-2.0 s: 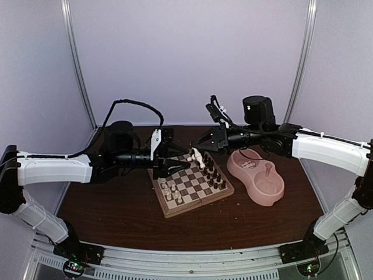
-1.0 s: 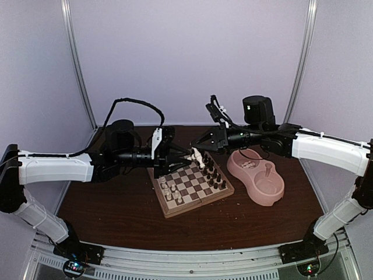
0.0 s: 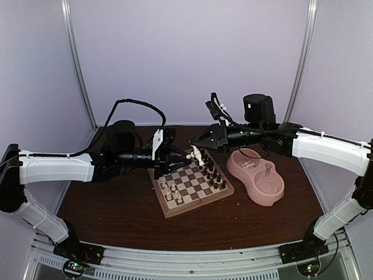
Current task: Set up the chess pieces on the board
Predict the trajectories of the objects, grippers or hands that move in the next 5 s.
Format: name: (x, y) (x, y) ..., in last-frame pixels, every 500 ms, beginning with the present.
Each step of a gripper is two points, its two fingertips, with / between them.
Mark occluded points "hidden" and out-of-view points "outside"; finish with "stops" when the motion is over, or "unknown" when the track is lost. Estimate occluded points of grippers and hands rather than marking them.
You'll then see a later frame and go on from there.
small white pawn: (190, 156) (191, 155) (190, 155) (170, 159) (150, 159) (115, 185) (96, 200) stops
tall white chess king: (198, 155) (198, 155) (198, 155) (206, 157) (212, 160) (219, 160) (221, 161) (222, 160) (225, 160) (227, 162) (231, 160)
robot's left gripper: (190, 157)/(191, 163) (190, 155)/(191, 162) (190, 156)/(190, 159) (172, 162)/(173, 165) (147, 158)/(149, 161) (152, 163)/(154, 164) (117, 162)/(133, 165) (91, 187)/(106, 185) (92, 197)/(104, 195) (91, 201)/(102, 200) (94, 201)/(101, 200)
robot's right gripper: (191, 142)/(192, 144) (191, 142)/(192, 144) (191, 143)/(192, 144) (201, 143)/(202, 144) (206, 147)/(207, 148) (213, 148)/(214, 148) (214, 148)/(215, 149) (215, 148)/(216, 149) (218, 148)/(219, 148) (220, 149)/(221, 149) (223, 148)/(224, 148)

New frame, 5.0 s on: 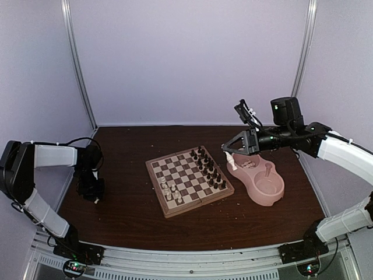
small white pawn: (97, 200) (97, 201) (112, 192) (134, 186) (141, 172) (154, 159) (170, 154) hidden hidden hidden (185, 159)
tall white chess king: (231, 160) (232, 160) (244, 156) (249, 163) (249, 163) (249, 163) hidden hidden hidden hidden hidden
robot's left gripper: (94, 201)/(101, 200) (97, 200)/(100, 200) (112, 190)/(115, 189) (138, 184)/(140, 183) (142, 174)/(144, 172) (157, 156)/(159, 153) (174, 150)/(175, 148) (176, 148)/(177, 145) (176, 148)/(177, 145) (176, 149)/(177, 145) (146, 148)/(155, 135)
robot's right gripper: (223, 148)/(224, 148) (225, 147)/(226, 147) (238, 145)/(240, 145) (252, 150)/(255, 150) (246, 151)/(255, 149) (218, 140)/(225, 137) (188, 159)/(195, 155) (178, 154)/(185, 151) (176, 154)/(181, 151) (176, 152)/(177, 151) (186, 161)/(188, 161)

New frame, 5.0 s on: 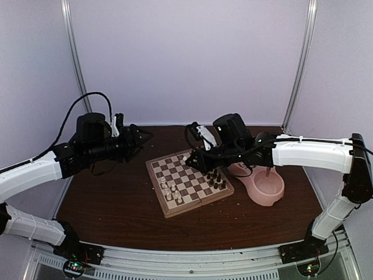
small white pawn: (185, 159) (191, 177) hidden hidden (194, 194) (194, 194) (194, 194) (194, 194) (194, 194) hidden hidden
robot's left gripper: (144, 147)/(153, 135) (126, 152)/(142, 151) (121, 152)/(136, 154) (120, 159)/(136, 161) (119, 158)/(135, 160) (122, 161)/(139, 163) (165, 171)/(179, 177) (193, 179)/(202, 184) (194, 185)/(202, 190) (192, 189)/(200, 195) (192, 189)/(198, 193)
robot's right gripper: (187, 163)/(188, 162) (194, 180)/(195, 179) (199, 194)/(201, 193) (199, 195)/(201, 194) (195, 194)/(199, 190) (196, 188)/(202, 183) (236, 165)/(243, 162) (253, 168)/(260, 166) (258, 174)/(265, 171) stops

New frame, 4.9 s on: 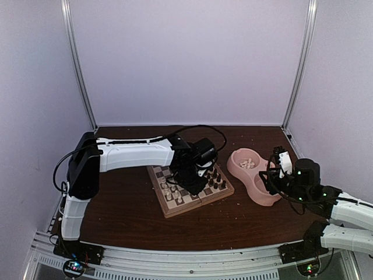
robot's left gripper: (192, 189)/(198, 193) (192, 192)/(196, 194) (193, 188)/(195, 189) (180, 175)/(182, 176) (175, 175)/(177, 176) (172, 178)/(174, 179) (171, 178)/(174, 180) (170, 180)/(172, 182) (168, 179)/(173, 182) (170, 180)/(173, 181) (170, 176)/(177, 180)

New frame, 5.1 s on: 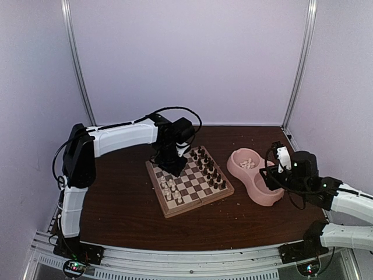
white chess bishop: (247, 164) (247, 164) (247, 164) (247, 164) (247, 164) (247, 155) (241, 146) (237, 141) (233, 153) hidden hidden
robot's left gripper: (171, 172)/(178, 176) (164, 144)/(175, 150) (132, 145)/(155, 154) (128, 147)/(151, 156) (133, 150)/(155, 160) (139, 152)/(160, 162) (164, 157)/(181, 163) (195, 156)/(210, 168) (211, 152)/(220, 174) (220, 152)/(226, 171) (225, 158)/(229, 174)
robot's right gripper: (260, 170)/(268, 168) (260, 149)/(267, 149) (250, 154)/(256, 154) (248, 159)/(254, 160) (247, 160)/(250, 161) (244, 147)/(246, 147) (240, 139)/(241, 140) (238, 133)/(239, 134) (235, 148)/(236, 150) (234, 154)/(235, 156) (234, 157)/(235, 160)

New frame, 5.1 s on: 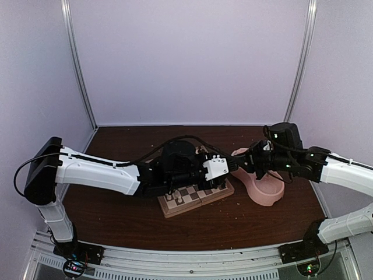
white chess bishop: hidden hidden hidden hidden hidden (160, 154) (161, 160) (163, 167) (164, 171) (162, 173) (160, 174)
robot's left gripper: (225, 159)/(229, 174) (227, 163)/(229, 172) (228, 162)/(230, 171) (229, 165)/(230, 169) (217, 162)/(218, 166) (162, 150)/(164, 152) (163, 162)/(165, 163) (168, 163)/(170, 164) (167, 167)/(169, 168) (159, 167)/(161, 168) (154, 172)/(156, 173)
robot's right gripper: (234, 158)/(235, 160) (233, 159)/(234, 162) (233, 159)/(234, 162) (234, 159)/(234, 161) (244, 159)/(245, 161) (255, 152)/(256, 153) (256, 155)/(258, 155) (251, 156)/(252, 156) (249, 160)/(250, 160) stops

